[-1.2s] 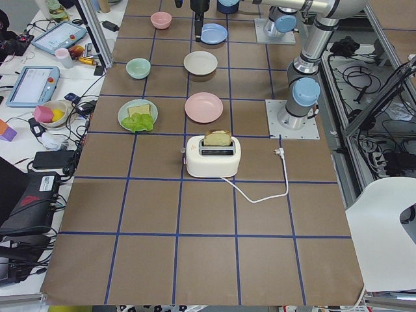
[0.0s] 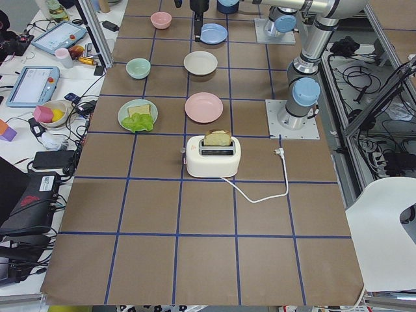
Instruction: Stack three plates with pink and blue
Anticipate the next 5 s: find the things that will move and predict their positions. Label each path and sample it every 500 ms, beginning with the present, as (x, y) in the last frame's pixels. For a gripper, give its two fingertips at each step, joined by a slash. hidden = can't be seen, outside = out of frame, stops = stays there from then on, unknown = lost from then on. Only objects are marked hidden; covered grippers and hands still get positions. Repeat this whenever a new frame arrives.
robot's right gripper: outside (206, 5)/outside (211, 18)/(212, 10) (211, 22)/(212, 15) (211, 25)/(212, 18) stops

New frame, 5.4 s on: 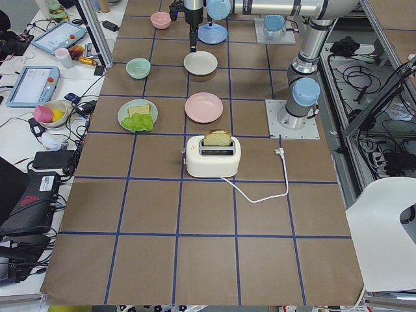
pink plate: (204, 107) (204, 107) (204, 107) (204, 107) (204, 107) (204, 108) (204, 109) (204, 109) (202, 107) (194, 90) (191, 76)
blue plate: (212, 34) (212, 34) (212, 34) (211, 33) (211, 33) (208, 28) (204, 23) (202, 18) (200, 14) stops
robot's left gripper: (194, 52)/(196, 40) (193, 74)/(194, 62) (196, 85)/(197, 74) (199, 94)/(200, 86) (203, 98)/(203, 92) (204, 99)/(204, 92) (204, 98)/(204, 94) (204, 97)/(204, 96) (202, 94)/(202, 94) (195, 79)/(195, 79) (190, 64)/(190, 64)
robot's right gripper: (212, 27)/(212, 20) (213, 29)/(213, 22) (213, 30)/(214, 25) (213, 27)/(213, 27) (213, 26)/(213, 26) (209, 20)/(209, 20) (206, 15)/(207, 15) (205, 10)/(205, 9) (204, 6)/(204, 6) stops

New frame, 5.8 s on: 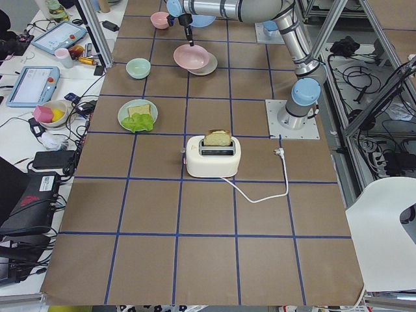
pink plate: (192, 57) (196, 56) (200, 56) (200, 58) (200, 59) stops
blue plate: (200, 16) (200, 16) (200, 16) (200, 16) (200, 16) (200, 16) (200, 16) (200, 21) (200, 26) (200, 31) (200, 35)
robot's left gripper: (192, 47)/(192, 47) (198, 45)/(197, 45) (200, 47)/(200, 47) (200, 49)/(200, 49) (201, 50)/(201, 50) (201, 50)/(201, 50) (202, 47)/(202, 42) (200, 36)/(200, 29) (195, 30)/(195, 22) (198, 36)/(198, 29) (208, 46)/(207, 38)
robot's right gripper: (204, 6)/(204, 6) (204, 6)/(204, 6) (204, 6)/(204, 6) (204, 6)/(204, 6) (204, 6)/(204, 6) (204, 7)/(204, 6) (205, 7)/(205, 7) (209, 13)/(209, 12) (206, 18)/(207, 18) (206, 21)/(206, 21) (206, 27)/(206, 27)

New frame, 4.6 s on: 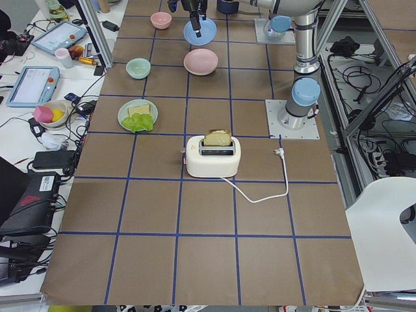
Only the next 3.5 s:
blue plate: (200, 31) (200, 36) (200, 47) (200, 53) (201, 57) (201, 60) stops
robot's left gripper: (199, 37)/(199, 30) (209, 47)/(208, 39) (215, 53)/(213, 44) (212, 48)/(210, 37) (210, 45)/(209, 34) (208, 42)/(207, 30) (205, 42)/(207, 30) (204, 44)/(205, 32)
robot's right gripper: (206, 21)/(206, 21) (206, 28)/(206, 27) (207, 37)/(207, 37) (207, 42)/(208, 41) (207, 44)/(208, 43) (201, 43)/(206, 36) (192, 21)/(195, 13) outside

